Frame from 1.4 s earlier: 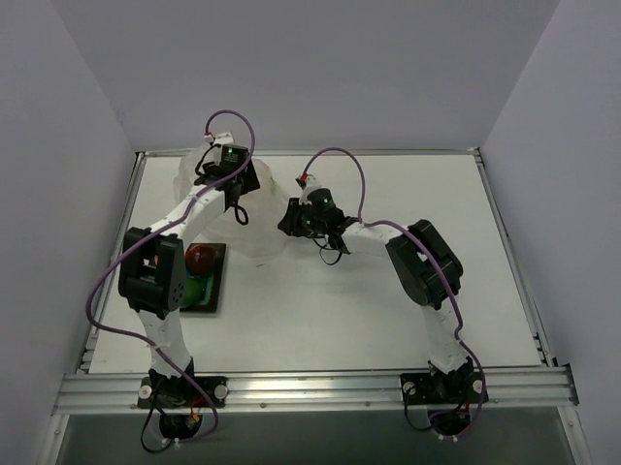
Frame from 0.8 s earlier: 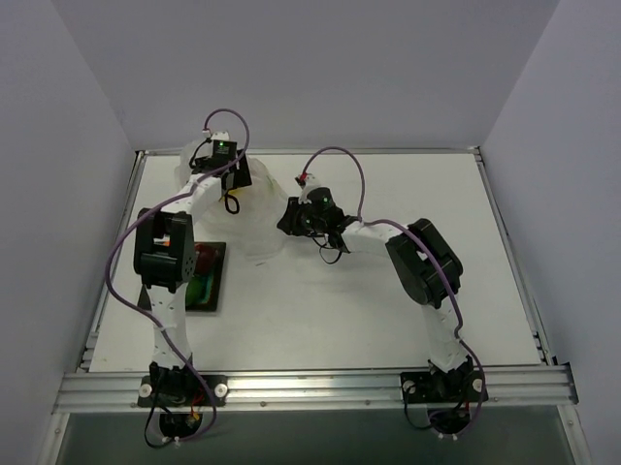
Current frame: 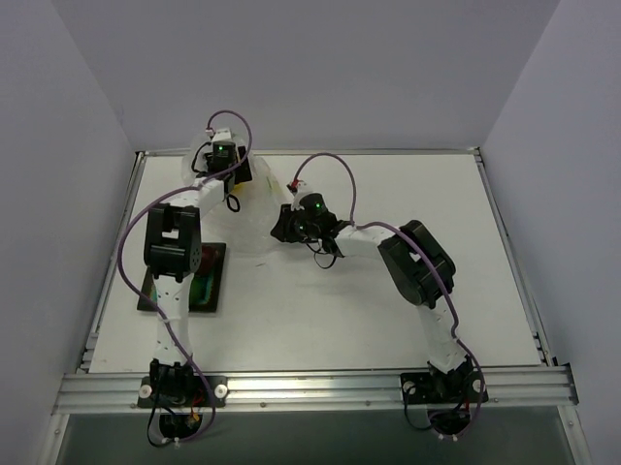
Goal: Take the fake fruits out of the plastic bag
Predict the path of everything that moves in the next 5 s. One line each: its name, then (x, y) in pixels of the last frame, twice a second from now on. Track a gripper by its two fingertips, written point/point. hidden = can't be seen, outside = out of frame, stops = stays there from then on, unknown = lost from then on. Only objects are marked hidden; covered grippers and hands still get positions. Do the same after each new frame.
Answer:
translucent white plastic bag: (234, 197) (233, 196) (231, 196) (232, 197) (231, 197) (231, 197) (231, 197) (231, 197) (231, 197) (228, 195) (209, 183)
yellow fake pear: (234, 181) (233, 182) (230, 191) (225, 225) (210, 272) (200, 289) stops
robot's left gripper: (227, 174)/(247, 169) (229, 179)/(247, 174) (226, 180)/(244, 172) (224, 220)/(244, 212) (209, 281)/(228, 271) (199, 287)/(219, 276) (194, 293)/(215, 282) (190, 291)/(218, 275) (183, 252)/(212, 236) (160, 235)/(197, 228) (166, 248)/(203, 243)
robot's right gripper: (272, 233)/(274, 232) (272, 232)/(274, 232) (275, 230)/(276, 230) (277, 228)/(278, 228) (277, 228)/(279, 227) (277, 228)/(279, 227) (277, 228)/(279, 228) (277, 228)/(279, 228) (277, 228)/(279, 228) (276, 229)/(280, 228) (254, 199)/(265, 198)

